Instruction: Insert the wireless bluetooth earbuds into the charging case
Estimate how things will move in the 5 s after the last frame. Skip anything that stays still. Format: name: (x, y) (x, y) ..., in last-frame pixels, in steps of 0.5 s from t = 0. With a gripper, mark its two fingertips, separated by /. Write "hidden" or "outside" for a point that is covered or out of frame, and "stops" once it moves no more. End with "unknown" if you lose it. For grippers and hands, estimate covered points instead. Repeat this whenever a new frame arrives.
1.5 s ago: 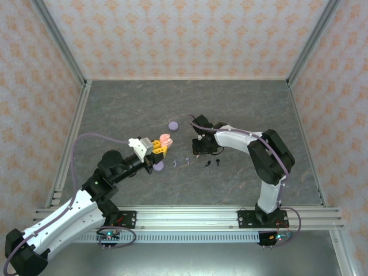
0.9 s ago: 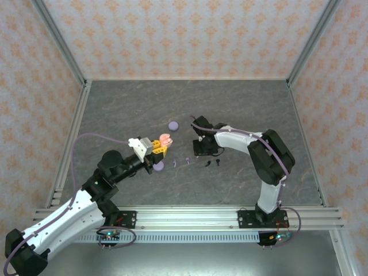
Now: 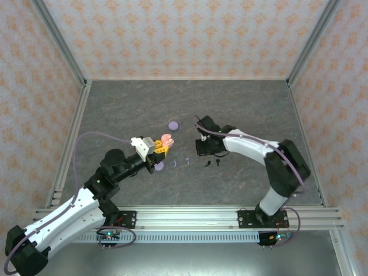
pink charging case: (167, 140) (173, 139) (178, 138) (182, 137) (182, 137) (183, 137) (182, 137) (182, 136) (182, 136) (183, 138) (185, 134)
robot's left gripper: (166, 144)/(167, 146) (177, 141)/(178, 144) (182, 140)/(184, 143) stops
robot's right gripper: (200, 151)/(203, 150) (196, 128)/(199, 127) (187, 130)/(189, 129) (185, 133)/(188, 131) (185, 133)/(188, 131) (184, 136)/(187, 134) (182, 137)/(186, 134) (183, 132)/(192, 126) (181, 135)/(189, 130) (183, 135)/(187, 130) (191, 132)/(201, 127)

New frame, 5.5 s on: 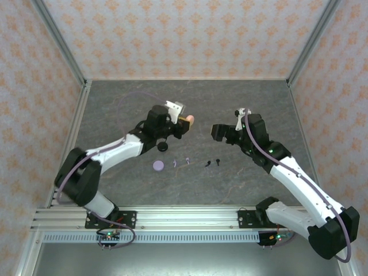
pink charging case: (190, 120) (197, 124) hidden (193, 126) stops
black charging case: (163, 147) (163, 147) (163, 147) (163, 147) (163, 147) hidden hidden hidden hidden (180, 138) (182, 138)
robot's left gripper: (188, 122)/(189, 122) (195, 125)/(197, 125) (189, 125)/(196, 125) (171, 113)/(183, 114) (127, 132)/(147, 129) (114, 144)/(132, 136) (115, 144)/(132, 136) (117, 145)/(134, 138) (131, 134)/(144, 131) (158, 126)/(166, 128) (173, 132)/(181, 136)
robot's right gripper: (215, 127)/(235, 128) (218, 130)/(239, 131) (218, 132)/(238, 132) (207, 137)/(227, 135) (172, 146)/(189, 139) (160, 150)/(175, 144) (159, 150)/(170, 145) (160, 149)/(167, 145) (169, 143)/(176, 138) (180, 141)/(185, 133) (182, 141)/(187, 132)

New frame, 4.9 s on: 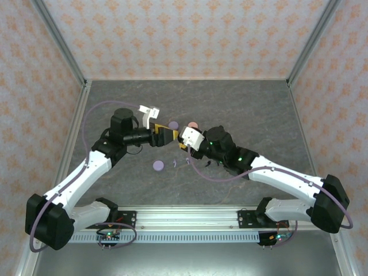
black charging case: (182, 138) (183, 138) (183, 138) (184, 136) (185, 134) (185, 134) (183, 135) (178, 138) (174, 141) (171, 142) (170, 142)
robot's left gripper: (170, 130)/(177, 133) (183, 136)/(186, 138) (184, 137)/(187, 139) (184, 138)/(186, 139) (182, 134)/(184, 136) (183, 135)/(185, 138) (184, 135)/(185, 138) (183, 135)/(185, 138) (172, 144)/(174, 146) (170, 145)/(172, 148) (169, 144)/(171, 147)
robot's right gripper: (182, 141)/(187, 132) (182, 140)/(187, 132) (183, 140)/(188, 132) (184, 140)/(188, 132) (190, 143)/(204, 124) (193, 136)/(206, 122) (189, 130)/(202, 118) (192, 128)/(206, 116) (210, 136)/(227, 134) (215, 156)/(226, 155) (215, 160)/(223, 160)

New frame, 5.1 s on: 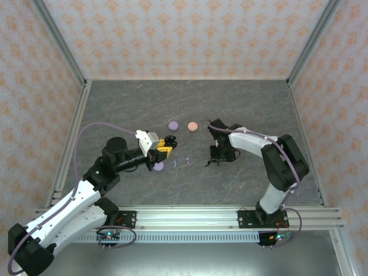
black charging case: (170, 142) (170, 142) (172, 140) (175, 136) (178, 132) stops
robot's left gripper: (169, 144)/(171, 147) (170, 145)/(171, 147) (171, 143)/(172, 146) (175, 138)/(177, 141) (177, 134)/(179, 136) (178, 134)/(179, 136) stops
robot's right gripper: (216, 161)/(222, 160) (217, 161)/(222, 161) (216, 152)/(219, 152) (203, 126)/(207, 126) (187, 125)/(190, 124) (182, 125)/(186, 124) (181, 126)/(184, 125) (181, 129)/(185, 127) (182, 130)/(185, 129) stops

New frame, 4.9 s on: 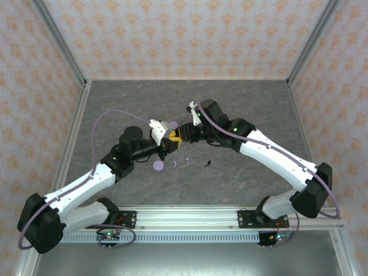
black charging case: (179, 134) (176, 134) (173, 134) (171, 135) (171, 135) (175, 136) (180, 137) (185, 139) stops
robot's left gripper: (180, 136)/(182, 138) (177, 135)/(179, 138) (170, 137)/(172, 139) (170, 137)/(172, 140) (170, 137)/(172, 140) (170, 137)/(172, 140) (178, 141)/(179, 143) (184, 141)/(186, 143) stops
robot's right gripper: (181, 132)/(186, 131) (196, 124)/(206, 123) (208, 156)/(217, 155) (206, 159)/(212, 159) (207, 162)/(212, 162) (209, 159)/(212, 159) (203, 131)/(206, 129) (192, 134)/(194, 131) (187, 133)/(190, 130) stops

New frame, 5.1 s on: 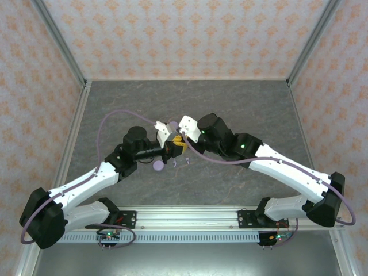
robot's right gripper: (187, 134)/(189, 131) (188, 135)/(190, 132) (187, 136)/(189, 132) (187, 137)/(189, 133) (188, 138)/(190, 134) (187, 139)/(188, 135) (185, 142)/(188, 135) (185, 141)/(192, 127) (188, 134)/(201, 117) (197, 126)/(212, 116) (197, 134)/(211, 125)

